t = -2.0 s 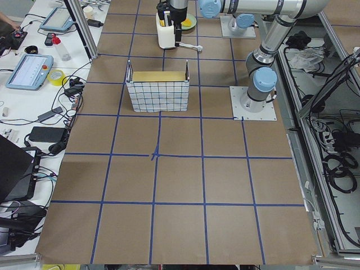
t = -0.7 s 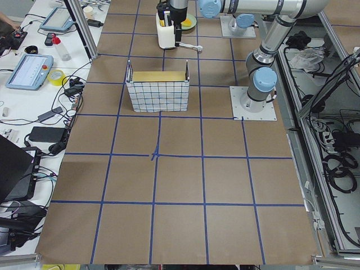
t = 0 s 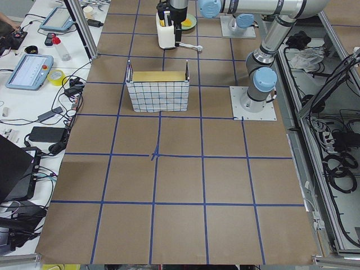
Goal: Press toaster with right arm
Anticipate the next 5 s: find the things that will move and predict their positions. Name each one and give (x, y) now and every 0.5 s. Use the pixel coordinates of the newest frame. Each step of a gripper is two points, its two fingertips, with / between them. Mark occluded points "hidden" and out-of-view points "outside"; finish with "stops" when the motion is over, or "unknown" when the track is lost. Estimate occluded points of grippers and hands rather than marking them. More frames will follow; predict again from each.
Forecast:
robot's right gripper: outside outside outside outside outside outside outside (161, 4)/(161, 4) (161, 8)/(161, 8) (162, 9)/(162, 9) (162, 10)/(162, 10)

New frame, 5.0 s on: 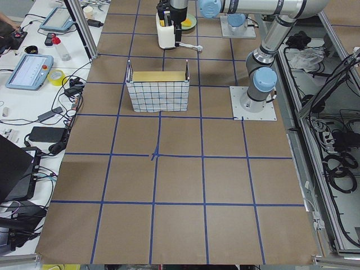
robot's right gripper: (162, 10)/(162, 10) (163, 15)/(163, 15) (164, 18)/(164, 18) (163, 17)/(163, 17) (163, 12)/(163, 12) (163, 6)/(163, 6) outside outside outside outside outside

